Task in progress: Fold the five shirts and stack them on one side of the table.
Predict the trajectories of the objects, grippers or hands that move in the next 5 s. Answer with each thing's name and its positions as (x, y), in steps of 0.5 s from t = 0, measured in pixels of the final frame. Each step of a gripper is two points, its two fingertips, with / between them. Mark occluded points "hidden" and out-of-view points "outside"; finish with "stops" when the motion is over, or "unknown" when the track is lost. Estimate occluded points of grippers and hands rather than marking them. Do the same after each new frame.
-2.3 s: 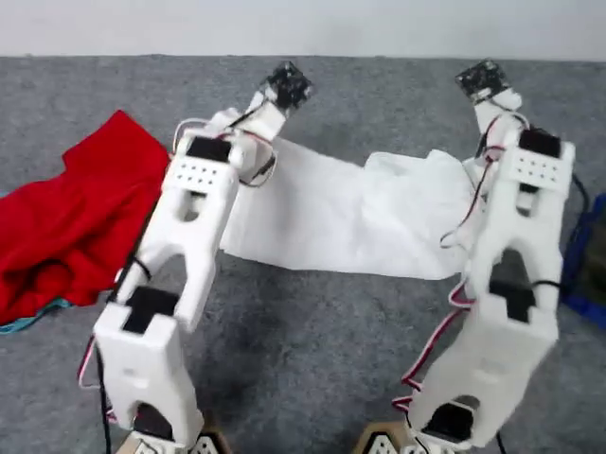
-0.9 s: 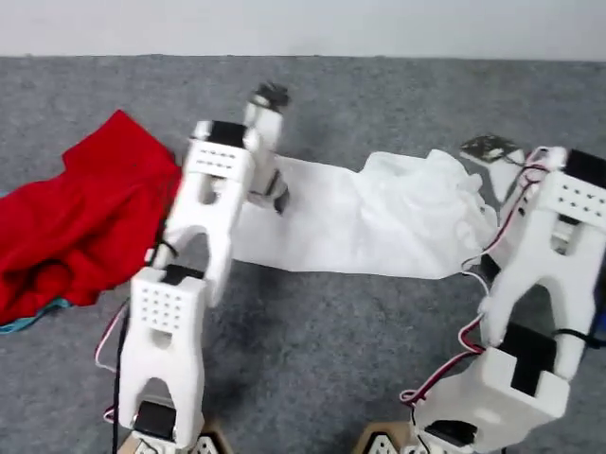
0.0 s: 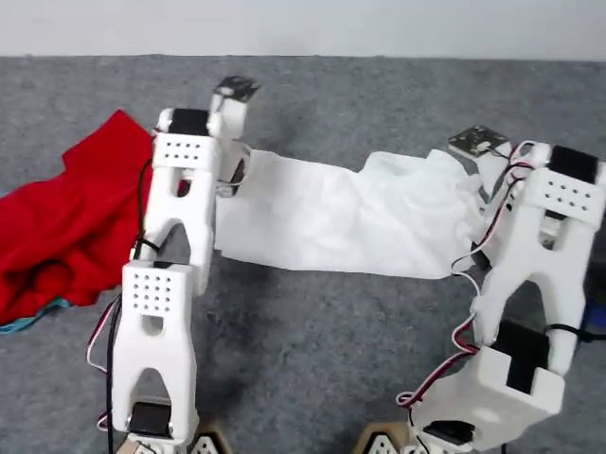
white shirt: (356, 215) (356, 215) (355, 214) (351, 211) (346, 210) (344, 209) (344, 209) (344, 212) stops
left gripper: (234, 196)/(218, 194) (258, 199)/(226, 196) (249, 205)/(227, 201) (230, 205)/(218, 202) (228, 193)/(207, 192) (230, 176)/(193, 178) (200, 166)/(169, 171) (212, 195)/(181, 198) (214, 205)/(185, 207) stops
right gripper: (481, 267)/(500, 260) (480, 267)/(498, 260) (480, 267)/(498, 260) (480, 267)/(498, 260) (476, 255)/(496, 249) (458, 235)/(480, 229) (417, 216)/(438, 211) (449, 220)/(466, 216) (458, 231)/(479, 224) (430, 221)/(454, 214) (408, 211)/(428, 204)

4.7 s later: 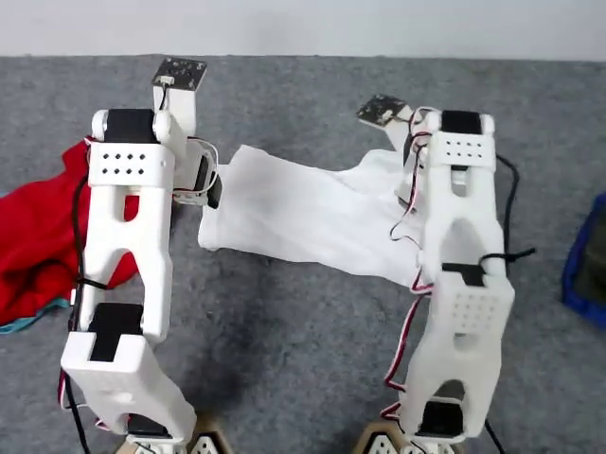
left gripper: (214, 209)/(187, 210) (214, 209)/(187, 210) (214, 209)/(187, 210) (214, 209)/(187, 210) (216, 201)/(185, 204) (240, 189)/(206, 192) (253, 189)/(221, 189) (240, 202)/(218, 196) (223, 192)/(208, 190) (197, 191)/(183, 191) (222, 195)/(203, 193)
right gripper: (408, 212)/(434, 204) (407, 211)/(424, 204) (413, 178)/(427, 174) (397, 154)/(410, 149) (398, 155)/(418, 149) (436, 191)/(459, 183) (473, 220)/(496, 210) (490, 226)/(513, 214) (485, 224)/(507, 213) (483, 229)/(505, 219) (478, 242)/(499, 232)

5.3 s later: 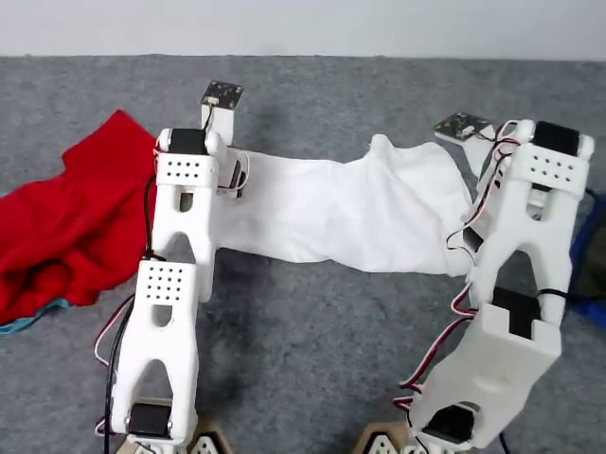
white shirt: (344, 208) (343, 208) (341, 205) (334, 203) (333, 210) (331, 210) (331, 210) (337, 216) (347, 225) stops
left gripper: (237, 198)/(215, 195) (227, 199)/(218, 196) (219, 181)/(209, 179) (205, 187)/(191, 186) (209, 212)/(182, 211) (185, 158)/(152, 168) (176, 164)/(142, 174) (187, 194)/(152, 200) (203, 228)/(167, 228) (228, 220)/(191, 218) (230, 262)/(197, 244)
right gripper: (474, 251)/(496, 239) (474, 251)/(496, 239) (474, 251)/(496, 239) (472, 250)/(494, 239) (464, 250)/(485, 240) (456, 258)/(478, 248) (450, 267)/(468, 260) (465, 274)/(479, 269) (492, 285)/(504, 282) (507, 241)/(528, 238) (459, 235)/(482, 229)

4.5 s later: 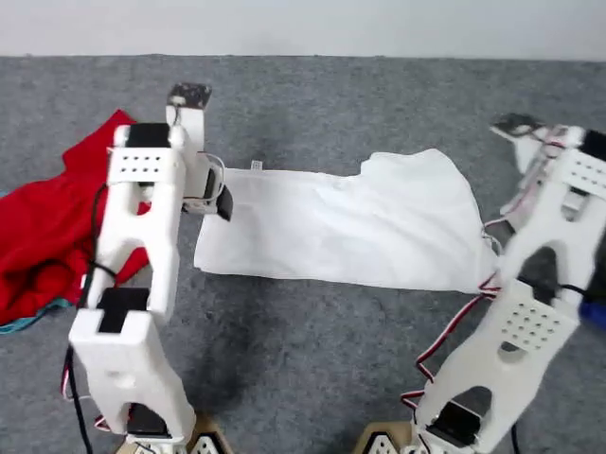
white shirt: (347, 225) (347, 225) (347, 225) (347, 225) (349, 226) (350, 228) (351, 231) (352, 235) (345, 257) (335, 283) (331, 294)
left gripper: (228, 220)/(191, 218) (230, 262)/(197, 244) (236, 280)/(207, 256) (239, 276)/(215, 263) (229, 269)/(217, 262) (224, 264)/(216, 260) (223, 261)/(214, 257) (221, 259)/(212, 255) (213, 287)/(202, 282) (204, 324)/(189, 317) (195, 306)/(176, 299)
right gripper: (507, 241)/(528, 238) (459, 235)/(482, 229) (455, 262)/(477, 253) (454, 274)/(475, 264) (455, 283)/(474, 273) (455, 296)/(471, 287) (455, 307)/(469, 300) (455, 318)/(466, 312) (461, 336)/(473, 328) (469, 355)/(482, 344) (459, 328)/(475, 315)

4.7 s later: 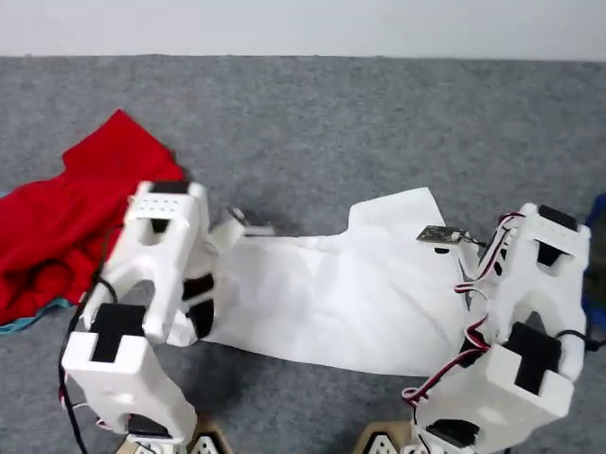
left gripper: (200, 339)/(184, 331) (192, 284)/(171, 278) (183, 229)/(158, 224) (184, 227)/(157, 221) (186, 239)/(159, 230) (187, 249)/(161, 236) (189, 263)/(163, 248) (189, 270)/(164, 254) (189, 270)/(164, 254) (189, 275)/(165, 258) (186, 287)/(165, 268)
right gripper: (472, 362)/(486, 351) (451, 305)/(469, 291) (431, 248)/(451, 231) (426, 238)/(447, 221) (425, 240)/(446, 224) (426, 229)/(444, 218) (427, 206)/(441, 199) (423, 205)/(439, 198) (415, 220)/(435, 207) (413, 225)/(427, 216) (407, 240)/(418, 233)

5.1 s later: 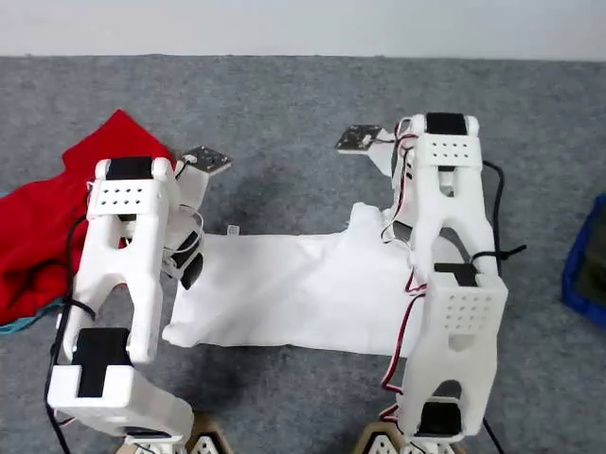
white shirt: (328, 288) (322, 294) (318, 297) (317, 298) (317, 298) (314, 299) (310, 299) (322, 300) (357, 301) (377, 306) (389, 309)
left gripper: (186, 289)/(165, 270) (186, 289)/(165, 270) (186, 289)/(165, 270) (186, 289)/(165, 270) (203, 292)/(166, 280) (194, 293)/(167, 283) (186, 294)/(169, 287) (220, 293)/(210, 287) (319, 288)/(309, 282) (403, 314)/(393, 307) (438, 320)/(426, 311)
right gripper: (405, 243)/(417, 237) (393, 286)/(405, 280) (388, 313)/(409, 304) (418, 255)/(445, 247) (369, 276)/(400, 266) (425, 285)/(455, 274) (481, 294)/(510, 282) (531, 309)/(559, 295) (572, 331)/(598, 317) (579, 346)/(602, 332) (558, 346)/(580, 333)

